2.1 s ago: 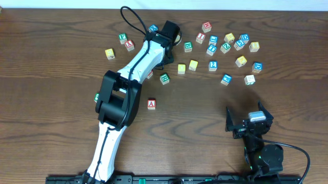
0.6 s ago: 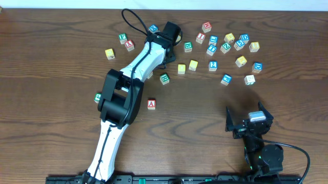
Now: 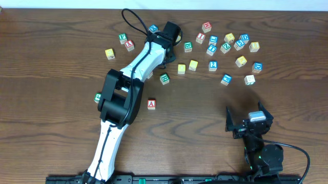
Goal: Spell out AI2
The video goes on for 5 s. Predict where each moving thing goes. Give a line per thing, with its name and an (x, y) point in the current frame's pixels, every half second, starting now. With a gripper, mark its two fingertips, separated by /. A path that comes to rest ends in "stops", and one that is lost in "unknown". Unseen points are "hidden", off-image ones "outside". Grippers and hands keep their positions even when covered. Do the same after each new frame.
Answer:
robot's left gripper: (154, 60)/(164, 57) (153, 58)/(164, 55) (150, 58)/(159, 55) (152, 58)/(158, 56) (152, 59)/(158, 57) (152, 57)/(158, 56) (151, 45)/(158, 43) (156, 62)/(164, 62) (170, 72)/(177, 74) (166, 85)/(173, 86) (166, 95)/(173, 95)

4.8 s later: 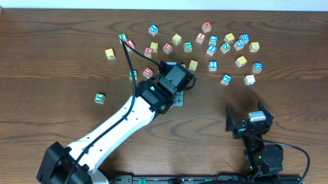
robot's left gripper: (166, 92)/(174, 92) (166, 97)/(172, 97) (166, 99)/(172, 100) (163, 100)/(169, 100) (163, 101)/(169, 101) (161, 103)/(168, 103) stops

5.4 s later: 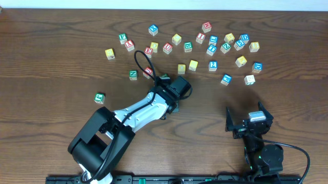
robot's left gripper: (160, 104)/(166, 104) (159, 103)/(165, 103) (159, 103)/(165, 103) (158, 104)/(166, 104) (156, 104)/(167, 104) (156, 104)/(168, 104) (157, 101)/(169, 100) (156, 87)/(172, 88) (119, 86)/(141, 85) (112, 86)/(136, 86) (102, 84)/(127, 83)

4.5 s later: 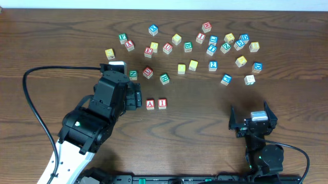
robot's left gripper: (112, 86)/(136, 86) (102, 84)/(127, 83) (103, 83)/(127, 81) (106, 83)/(130, 83) (103, 80)/(124, 77) (100, 80)/(121, 77) stops
robot's right gripper: (232, 106)/(262, 102) (226, 107)/(253, 101) (219, 66)/(246, 60) (204, 73)/(226, 72) (207, 53)/(232, 54) (213, 52)/(237, 55) (208, 64)/(229, 66) (209, 65)/(230, 68) (206, 64)/(227, 66) (204, 67)/(225, 68) (204, 68)/(224, 69)

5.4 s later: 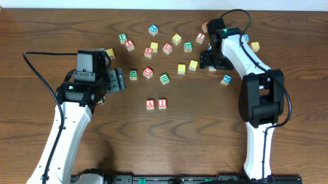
blue number 2 block: (213, 66) (213, 66) (214, 66) (215, 66) (216, 62) (210, 58) (202, 56) hidden hidden hidden hidden
robot's right gripper: (205, 67)/(224, 68) (211, 66)/(220, 66) (213, 65)/(217, 66) (213, 66)/(217, 66) (214, 64)/(218, 64) (209, 60)/(214, 60) (199, 52)/(203, 52) (185, 61)/(189, 60) (186, 74)/(191, 73) (183, 95)/(187, 94) (183, 102)/(187, 101)

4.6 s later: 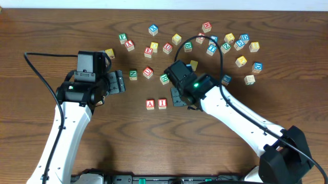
robot's right gripper: (181, 96)/(186, 95) (182, 101)/(186, 101) (176, 102)/(180, 101) (177, 102)/(181, 101) (174, 103)/(178, 103) (173, 104)/(177, 103) (173, 105)/(177, 105) (172, 104)/(176, 104) stops

